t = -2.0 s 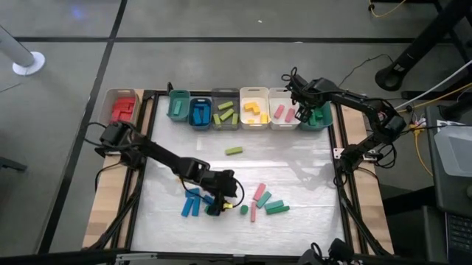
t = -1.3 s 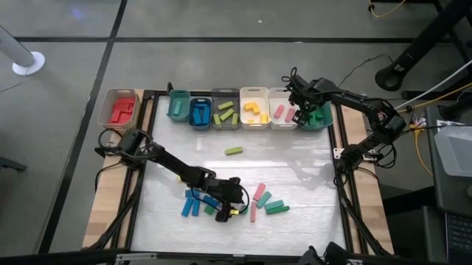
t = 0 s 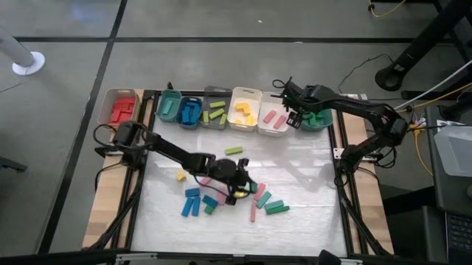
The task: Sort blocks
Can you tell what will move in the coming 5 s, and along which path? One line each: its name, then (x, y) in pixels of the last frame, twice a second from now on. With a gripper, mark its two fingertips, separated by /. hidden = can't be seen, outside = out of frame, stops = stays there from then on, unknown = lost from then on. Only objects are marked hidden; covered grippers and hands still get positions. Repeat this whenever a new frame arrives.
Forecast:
green cylinder block: (253, 188) (255, 152) (257, 129) (258, 126) (259, 124) (265, 121) (286, 113) (304, 105) stops
robot's left gripper: (256, 186)/(255, 191) (261, 142)/(261, 147) (261, 126)/(261, 132) (264, 127)/(264, 132) (264, 125)/(264, 132) (262, 119)/(263, 128) (226, 98)/(230, 106) (194, 96)/(201, 101) (184, 100)/(192, 104) (180, 102)/(187, 106) (174, 101)/(181, 106)
robot's right gripper: (295, 114)/(301, 104) (281, 135)/(285, 124) (261, 136)/(263, 124) (258, 134)/(261, 122) (259, 130)/(260, 124) (262, 124)/(264, 118) (291, 97)/(294, 92) (312, 94)/(316, 89) (313, 94)/(317, 90) (313, 94)/(319, 88) (296, 101)/(302, 95)

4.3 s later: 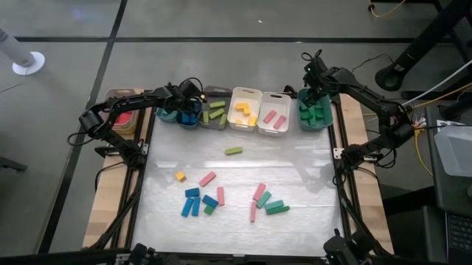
lime green block: (234, 151) (234, 151) (234, 151) (234, 151) (234, 151) (234, 151) (234, 151) (234, 151) (234, 151) (231, 147) (225, 124)
teal bin: (169, 105) (169, 105) (169, 105) (173, 106) (178, 107) stops
blue bin: (190, 113) (190, 113) (190, 113) (195, 113) (200, 113) stops
gray bin: (215, 108) (215, 108) (215, 108) (220, 108) (225, 108) stops
cream bin: (244, 109) (244, 109) (244, 109) (249, 109) (254, 108) stops
white bin: (274, 114) (274, 114) (274, 114) (279, 114) (284, 115) stops
robot's left gripper: (180, 102)/(187, 106) (178, 102)/(185, 107) (167, 100)/(175, 103) (169, 110)/(175, 112) (184, 110)/(188, 112) (186, 102)/(190, 104) (188, 103)/(192, 105) (203, 121)/(206, 124) (207, 132)/(210, 136) (186, 152)/(188, 155) (181, 159)/(183, 163)
robot's right gripper: (315, 93)/(320, 89) (309, 95)/(317, 89) (275, 110)/(280, 104) (264, 124)/(267, 116) (272, 113)/(277, 105) (271, 113)/(274, 104) (254, 137)/(255, 128) (241, 154)/(239, 145) (239, 154)/(238, 146) (238, 152)/(238, 148) (227, 125)/(227, 120)

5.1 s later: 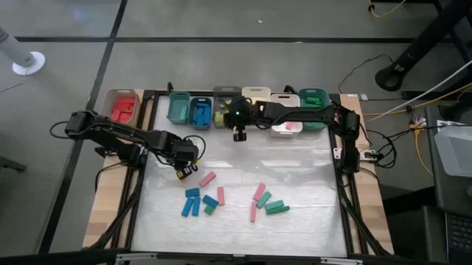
robot's left gripper: (181, 159)/(183, 163) (181, 161)/(183, 165) (182, 159)/(184, 163) (180, 162)/(183, 167) (181, 167)/(186, 174) (179, 171)/(184, 179) (187, 173)/(190, 178) (189, 171)/(190, 174) (185, 178)/(186, 185) (183, 177)/(183, 184) (174, 174)/(176, 182)
robot's right gripper: (228, 121)/(228, 115) (231, 111)/(232, 104) (231, 112)/(231, 105) (231, 113)/(232, 106) (231, 113)/(232, 106) (239, 116)/(240, 110) (251, 111)/(252, 104) (260, 113)/(260, 106) stops

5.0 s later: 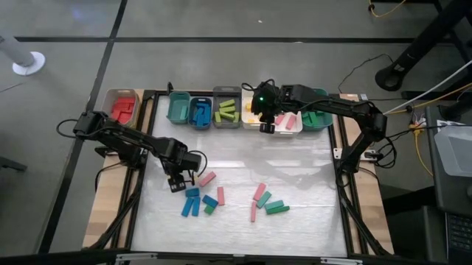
robot's left gripper: (174, 174)/(176, 182) (173, 175)/(175, 183) (175, 175)/(178, 181) (196, 165)/(197, 170) (236, 109)/(238, 113) (254, 100)/(256, 105) (254, 100)/(258, 107) (256, 107)/(260, 115) (248, 112)/(250, 121) (233, 122)/(235, 131) (224, 143)/(224, 152)
robot's right gripper: (259, 116)/(260, 109) (259, 116)/(261, 109) (262, 126)/(263, 119) (264, 150)/(262, 145) (268, 172)/(265, 166) (265, 183)/(262, 176) (263, 190)/(259, 184) stops

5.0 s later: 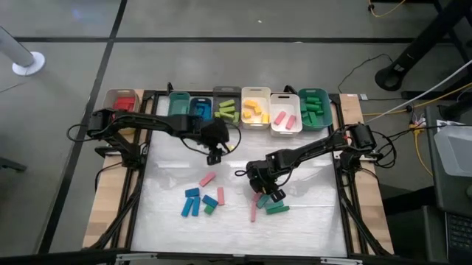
pink block: (258, 194) (257, 194) hidden hidden hidden hidden (281, 119) (281, 119) (283, 121) (283, 124) hidden
pink block: (207, 179) (207, 179) (207, 179) hidden hidden hidden hidden hidden hidden (281, 113) hidden
robot's left gripper: (224, 143)/(224, 152) (225, 153)/(224, 163) (215, 161)/(215, 170) (211, 168)/(212, 177) (209, 170)/(211, 179) (209, 172)/(209, 178) (209, 175)/(209, 176) (216, 165)/(216, 166) (256, 137)/(256, 139) (284, 112)/(284, 114) (286, 108)/(287, 111)
robot's right gripper: (264, 193)/(260, 187) (264, 190)/(260, 184) (261, 186)/(259, 184) (262, 163)/(261, 160) (276, 137)/(275, 134) (287, 120)/(286, 116) (288, 117)/(288, 113) (288, 118)/(289, 112) (292, 104)/(293, 97) (284, 106)/(286, 99) (287, 121)/(288, 115)

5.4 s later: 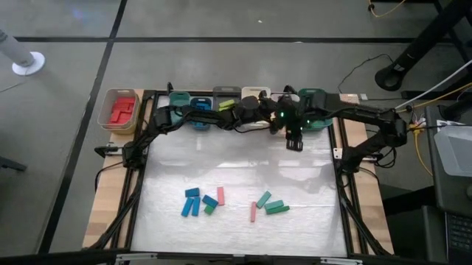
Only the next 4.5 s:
long green block: (278, 210) (278, 210) (278, 210) (278, 210) (279, 208) (283, 198) (287, 189) hidden hidden hidden
robot's left gripper: (286, 105)/(288, 112) (256, 122)/(257, 129) (231, 156)/(230, 163) (225, 178)/(224, 186) (223, 188)/(221, 196) (221, 193)/(219, 201) (221, 194)/(219, 202) (242, 188)/(241, 197) stops
robot's right gripper: (287, 139)/(288, 131) (285, 170)/(286, 162) (278, 207)/(277, 199) (278, 218)/(276, 210) (276, 214)/(275, 207) (277, 213)/(276, 210) (283, 202)/(282, 200) (288, 161)/(287, 158) (309, 115)/(310, 112) (315, 104)/(317, 101)

